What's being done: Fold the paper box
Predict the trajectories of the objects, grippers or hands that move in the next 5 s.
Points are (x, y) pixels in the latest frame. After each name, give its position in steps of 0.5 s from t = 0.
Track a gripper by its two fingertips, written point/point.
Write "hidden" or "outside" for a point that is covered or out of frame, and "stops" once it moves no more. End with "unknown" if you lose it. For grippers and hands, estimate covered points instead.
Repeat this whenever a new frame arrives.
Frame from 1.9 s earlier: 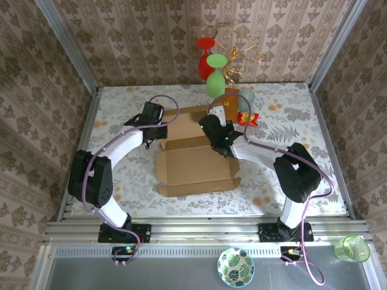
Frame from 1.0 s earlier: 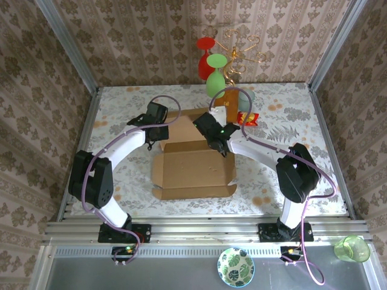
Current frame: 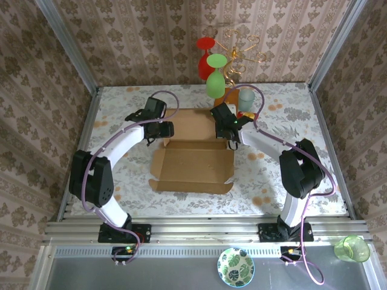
brown cardboard box: (194, 151) (194, 153) (194, 155) (194, 156) (194, 156) (194, 156) (193, 157) (193, 157) (192, 153) (190, 143) (190, 140)
robot's left gripper: (156, 132)/(169, 131) (155, 135)/(167, 133) (164, 136)/(164, 136) (164, 138)/(164, 138) (164, 138)/(164, 138) (164, 136)/(164, 136) (164, 136)/(165, 136) (162, 137)/(167, 137) (144, 116)/(154, 112) (132, 159)/(146, 150) (146, 161)/(159, 151)
robot's right gripper: (227, 128)/(227, 128) (227, 131)/(227, 131) (227, 133)/(228, 133) (227, 133)/(232, 133) (224, 134)/(230, 135) (228, 136)/(228, 136) (229, 138)/(229, 138) (229, 138)/(230, 138) (234, 144)/(235, 144) (231, 149)/(231, 150) (227, 151)/(228, 151)

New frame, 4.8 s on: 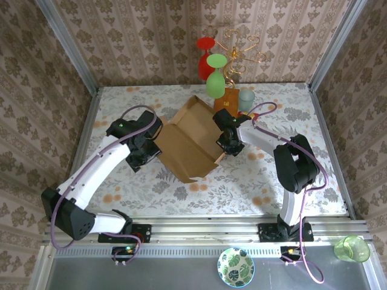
brown cardboard box: (190, 140) (190, 140) (186, 143) (181, 148) (180, 148) (183, 146) (181, 147) (181, 146) (182, 144) (184, 143) (185, 141)
robot's left gripper: (140, 166)/(153, 156) (151, 158)/(162, 149) (153, 150)/(153, 150) (148, 131)/(149, 131) (166, 117)/(166, 117) (176, 116)/(176, 116) (175, 115)/(176, 116) (176, 114)/(177, 114) (130, 110)/(144, 116) (136, 134)/(149, 138) (136, 132)/(147, 135)
robot's right gripper: (228, 150)/(228, 150) (226, 153)/(227, 153) (221, 153)/(226, 160) (214, 128)/(225, 137) (215, 116)/(226, 112) (207, 114)/(217, 106) (208, 114)/(214, 109) (209, 115)/(210, 115) (213, 117)/(213, 117) stops

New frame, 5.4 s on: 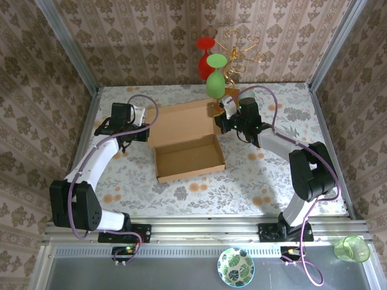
brown cardboard box: (186, 140) (177, 132) (173, 130) (174, 135) (176, 139) (178, 142) stops
robot's left gripper: (147, 131)/(148, 131) (142, 120)/(142, 120) (138, 122)/(138, 122) (138, 130)/(138, 130) (142, 136)/(142, 136) (144, 140)/(144, 140) (145, 141)/(145, 141) stops
robot's right gripper: (214, 117)/(214, 117) (207, 110)/(207, 110) (201, 106)/(201, 106) (201, 110)/(201, 110) (203, 113)/(203, 112) (203, 116)/(205, 115) (206, 121)/(213, 121) (210, 120)/(218, 121) (223, 125)/(229, 131) (197, 116)/(199, 127) (195, 121)/(195, 125)

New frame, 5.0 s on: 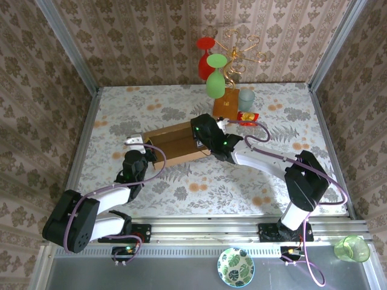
brown cardboard box: (180, 144) (183, 140) (184, 138) (187, 138) (188, 139) (189, 140) (190, 143) (191, 149) (191, 152) (190, 150) (192, 143)
robot's left gripper: (147, 140)/(148, 140) (143, 146)/(156, 144) (128, 153)/(134, 147) (140, 149)/(147, 139) (156, 149)/(161, 143) (161, 145)/(161, 145) (160, 148)/(160, 148) (159, 154)/(159, 154) (158, 155)/(158, 155) (158, 153)/(158, 153) (139, 143)/(142, 135)
robot's right gripper: (195, 121)/(195, 125) (198, 123)/(198, 123) (201, 131)/(201, 131) (209, 141)/(209, 141) (211, 145)/(211, 145) (211, 144)/(211, 144) (219, 129)/(230, 139) (219, 128)/(233, 134) (214, 141)/(225, 149) (206, 143)/(212, 150) (209, 136)/(212, 144)

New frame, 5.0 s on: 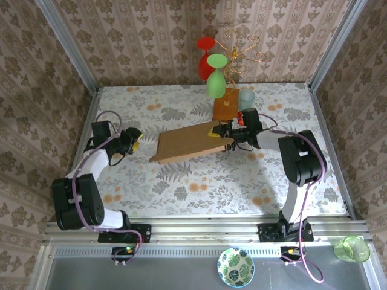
brown cardboard box: (192, 143) (193, 147) (195, 148) (197, 149) (198, 149) (198, 148) (198, 146) (193, 144) (178, 139) stops
robot's left gripper: (139, 143)/(142, 134) (156, 156)/(156, 141) (164, 162)/(161, 147) (167, 161)/(164, 146) (169, 159)/(166, 144) (171, 160)/(167, 143) (177, 157)/(175, 146) (170, 156)/(167, 146) (158, 154)/(155, 144) stops
robot's right gripper: (209, 136)/(212, 144) (214, 138)/(216, 149) (215, 139)/(217, 150) (216, 142)/(219, 152) (218, 142)/(220, 153) (219, 144)/(222, 155) (217, 141)/(220, 152) (224, 133)/(230, 150) (225, 123)/(233, 124) (215, 124)/(222, 119) (211, 121)/(214, 118)

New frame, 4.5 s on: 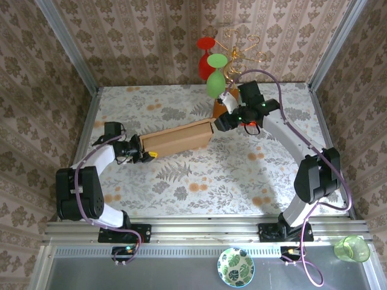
brown cardboard box: (177, 139) (176, 139) (175, 138) (175, 138) (175, 136) (175, 134) (174, 132) (174, 132) (173, 131) (170, 128) (170, 129)
robot's left gripper: (157, 154)/(154, 144) (156, 154)/(154, 144) (156, 153)/(153, 143) (155, 153)/(153, 143) (155, 154)/(151, 141) (155, 148)/(151, 139) (155, 148)/(151, 138) (155, 148)/(151, 139) (154, 148)/(149, 137) (142, 144)/(136, 128) (112, 125)/(115, 116)
robot's right gripper: (215, 124)/(222, 119) (211, 121)/(214, 118) (210, 123)/(218, 115) (209, 121)/(213, 117) (210, 119)/(210, 119) (209, 118)/(209, 118) (209, 118)/(209, 118) (208, 117)/(208, 117) (206, 115)/(206, 115) (203, 113)/(203, 113) (201, 111)/(201, 111)

